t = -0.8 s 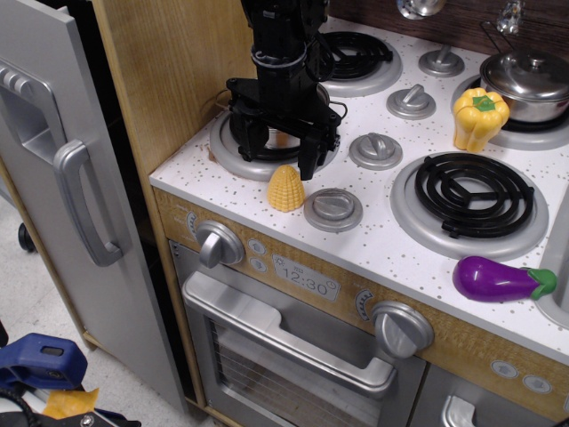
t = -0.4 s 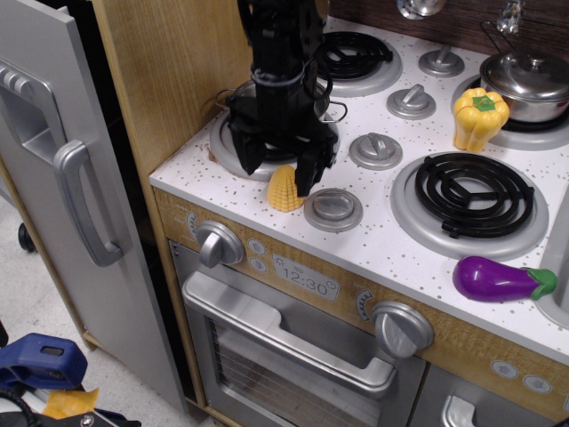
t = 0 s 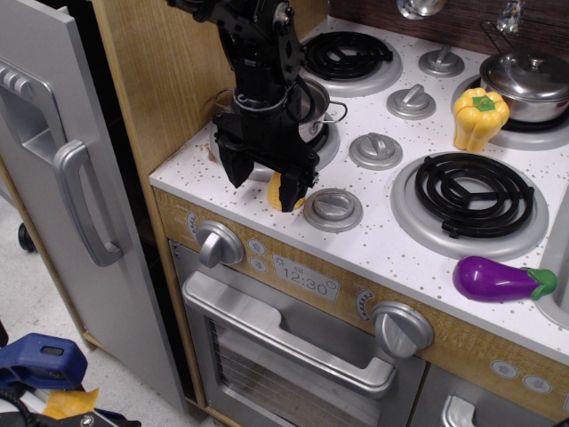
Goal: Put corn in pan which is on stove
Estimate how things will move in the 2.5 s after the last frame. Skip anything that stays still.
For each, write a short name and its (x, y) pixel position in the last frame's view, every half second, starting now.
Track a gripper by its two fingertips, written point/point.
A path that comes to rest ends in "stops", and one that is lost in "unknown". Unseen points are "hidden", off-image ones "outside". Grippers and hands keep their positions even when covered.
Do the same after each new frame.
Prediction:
yellow toy corn: (285, 189) (286, 189) (286, 188) (285, 189) (276, 149) (287, 101)
black robot gripper: (236, 187)/(287, 211) (244, 183)/(291, 208) (258, 183)/(300, 204) (268, 184)/(305, 202) (261, 141)/(298, 163) (272, 96)/(306, 119)

